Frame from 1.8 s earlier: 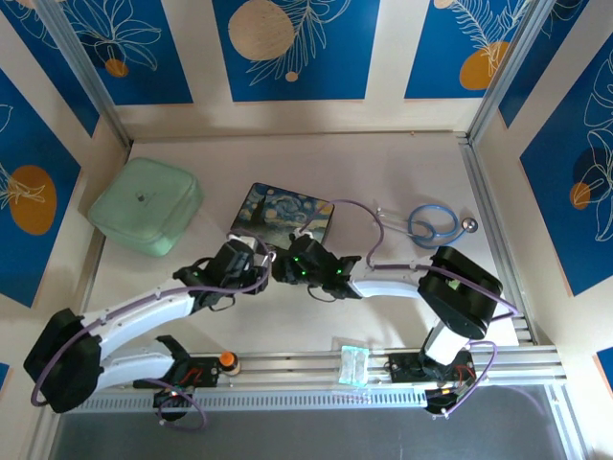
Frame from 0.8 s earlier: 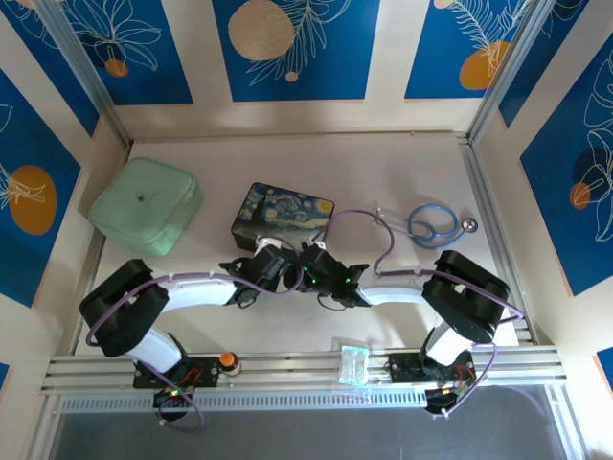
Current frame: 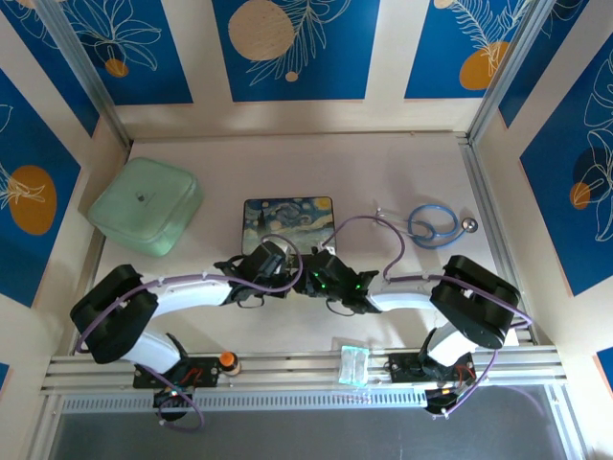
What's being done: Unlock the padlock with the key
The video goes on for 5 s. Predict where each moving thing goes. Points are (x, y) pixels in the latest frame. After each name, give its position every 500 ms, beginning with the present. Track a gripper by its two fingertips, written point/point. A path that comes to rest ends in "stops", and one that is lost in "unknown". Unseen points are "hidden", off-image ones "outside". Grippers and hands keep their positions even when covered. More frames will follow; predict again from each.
brass padlock: hidden hidden hidden hidden (281, 279) (277, 279) hidden (274, 276) (292, 277) (304, 277) (308, 276)
small silver key: hidden hidden hidden hidden (276, 291) (273, 291) hidden (269, 287) (288, 288) (301, 289) (303, 288)
robot's left gripper: (285, 283)/(288, 283) (286, 281)/(291, 282) (275, 285)/(285, 286) (256, 281)/(278, 285) (241, 261)/(259, 264) (237, 255)/(258, 258) (238, 256)/(259, 259) (244, 241)/(265, 244) (264, 218)/(284, 233) (289, 234)/(300, 255) (291, 236)/(301, 256)
robot's right gripper: (298, 278)/(312, 278) (300, 277)/(314, 278) (299, 277)/(313, 277) (291, 274)/(304, 275) (286, 273)/(299, 275) (274, 279)/(288, 280) (274, 278)/(286, 278) (279, 275)/(284, 276) (297, 277)/(299, 277) (311, 279)/(312, 279) (315, 278)/(315, 278)

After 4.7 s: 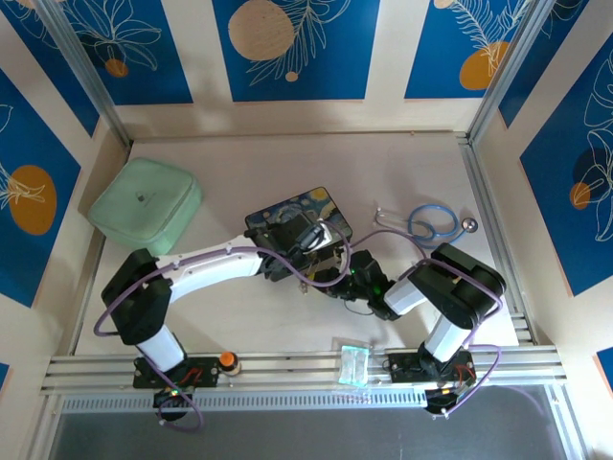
Starry Night tin box: (298, 231) (299, 231) (296, 230) (292, 229) (289, 229) (289, 229) (289, 229) (289, 229) (289, 229) (286, 224) (284, 221)
brass padlock: (307, 277) (308, 276) (311, 272) (323, 263) (347, 254) (364, 255) (366, 266) (368, 278) stops
small silver key: (304, 289) (303, 287) (304, 282) (317, 272) (343, 261) (359, 264) (362, 278) (365, 291) stops
robot's left gripper: (290, 235)/(301, 256) (292, 237)/(302, 257) (295, 238)/(304, 257) (298, 239)/(307, 256) (296, 234)/(308, 253) (285, 234)/(303, 260) (259, 250)/(288, 272) (259, 267)/(289, 286) (256, 267)/(287, 284) (221, 263)/(254, 270) (183, 236)/(219, 232)
robot's right gripper: (313, 278)/(313, 279) (312, 278)/(312, 278) (310, 270)/(310, 270) (323, 254)/(323, 254) (337, 252)/(337, 252) (381, 262)/(381, 263) (377, 285)/(377, 285) (365, 281)/(374, 284) (366, 275)/(384, 278) (372, 253)/(393, 257) (396, 226)/(430, 232)

